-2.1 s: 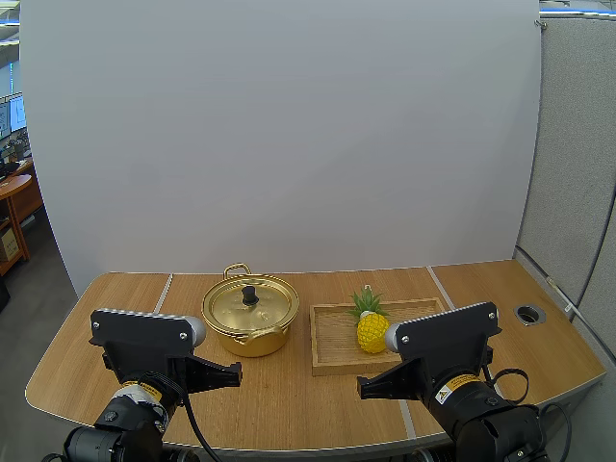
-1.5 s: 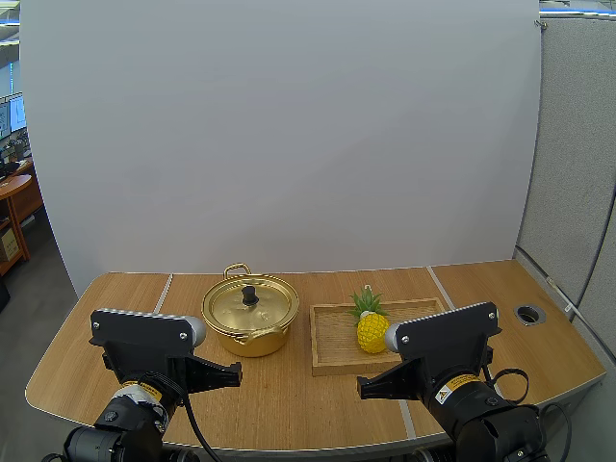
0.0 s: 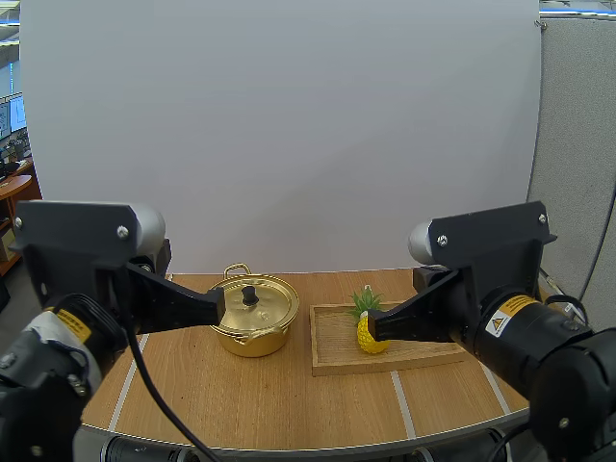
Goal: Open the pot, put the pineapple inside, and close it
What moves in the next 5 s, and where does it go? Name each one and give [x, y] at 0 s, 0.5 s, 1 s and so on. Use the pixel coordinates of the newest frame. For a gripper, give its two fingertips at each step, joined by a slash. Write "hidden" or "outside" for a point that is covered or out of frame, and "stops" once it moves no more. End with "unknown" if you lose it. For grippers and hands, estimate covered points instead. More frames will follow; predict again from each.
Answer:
robot's left gripper: [165, 250]/[165, 250] [170, 277]/[170, 277] [198, 256]/[198, 256] [211, 252]/[211, 252] [184, 239]/[236, 249] [186, 243]/[238, 255] [198, 247]/[244, 272] [219, 248]/[256, 270] [229, 262]/[261, 279] [242, 277]/[272, 295] [241, 282]/[270, 301]
robot's right gripper: [420, 279]/[420, 279] [419, 304]/[419, 304] [406, 322]/[406, 322] [409, 324]/[409, 324] [384, 313]/[434, 302] stops

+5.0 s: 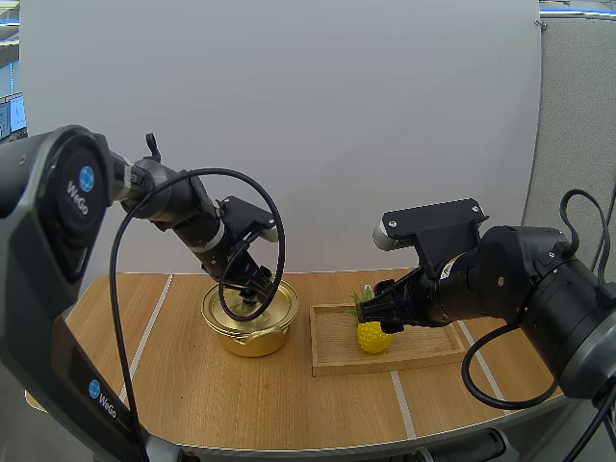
gold pot lid with black knob: [250, 303] [250, 303] [248, 299] [228, 154] [208, 8] hidden hidden hidden hidden hidden hidden
robot's left gripper: [241, 282]/[270, 301] [241, 289]/[269, 307] [250, 288]/[260, 294] [238, 165]/[251, 172] [209, 5]/[228, 11] outside stops
robot's right gripper: [380, 312]/[432, 301] [380, 312]/[432, 301] [380, 312]/[432, 301] [380, 312]/[432, 301] [380, 312]/[432, 301] [375, 307]/[427, 298] [359, 283]/[406, 279] [355, 301]/[398, 298] [354, 320]/[395, 317] [355, 333]/[395, 330] [357, 339]/[394, 335]

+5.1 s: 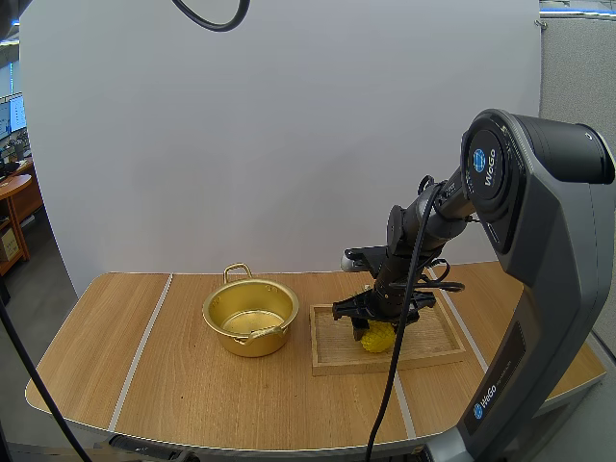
yellow toy pineapple: [375, 324] [329, 293] [283, 262] [260, 270] [251, 304] [253, 311] [253, 316] stops
robot's right gripper: [358, 339]/[393, 335] [354, 312]/[389, 309] [278, 261]/[315, 250] [236, 290]/[270, 274] [240, 319]/[270, 302] [244, 334]/[272, 316] [240, 330]/[270, 311] [233, 299]/[269, 281] [245, 238]/[289, 220] [304, 234]/[354, 213] [346, 272]/[400, 250]

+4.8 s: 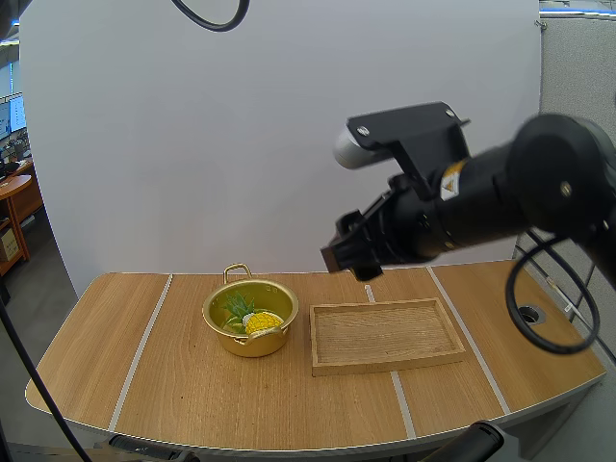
gold pot lid with black knob: hidden hidden hidden hidden hidden hidden [183, 41] [198, 99] [218, 171] [237, 243] [242, 267]
robot's left gripper: outside outside outside outside outside outside outside [207, 79]/[224, 85] [230, 177]/[244, 185] [238, 230]/[251, 237] [250, 265]/[261, 271]
robot's right gripper: [335, 255]/[388, 233] [354, 303]/[407, 280] [362, 330]/[415, 305] [383, 334]/[408, 322] [397, 326]/[397, 326] [396, 327]/[396, 327] stops

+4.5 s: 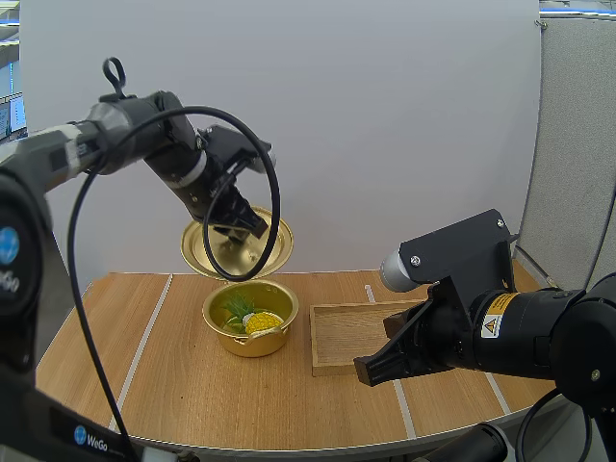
gold pot lid with black knob: [237, 243] [242, 267] [247, 292] [250, 303] stops
robot's left gripper: [238, 230]/[251, 237] [250, 265]/[261, 271] [251, 284]/[262, 290] [251, 292]/[262, 298] [250, 292]/[264, 300] [243, 279]/[272, 296] [227, 171]/[263, 200] [202, 144]/[251, 186] [174, 145]/[240, 192] [189, 227]/[239, 265] [213, 289]/[214, 289]
robot's right gripper: [392, 328]/[392, 328] [392, 328]/[392, 328] [392, 328]/[392, 328] [392, 328]/[392, 328] [392, 328]/[392, 328] [392, 328]/[392, 328] [393, 328]/[393, 328] [393, 329]/[393, 329] [393, 329]/[393, 329] [395, 328]/[395, 328] [409, 314]/[409, 314]

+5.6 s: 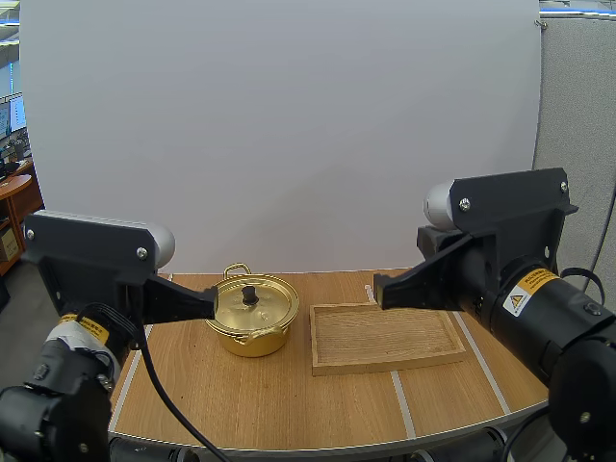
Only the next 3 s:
robot's left gripper: [162, 254]/[162, 254] [155, 244]/[155, 244] [166, 276]/[166, 276] [180, 324]/[181, 324] [185, 339]/[185, 339] stops
robot's right gripper: [423, 254]/[423, 254] [416, 254]/[416, 254] [425, 309]/[425, 309] [422, 330]/[422, 330] [419, 353]/[419, 353] stops

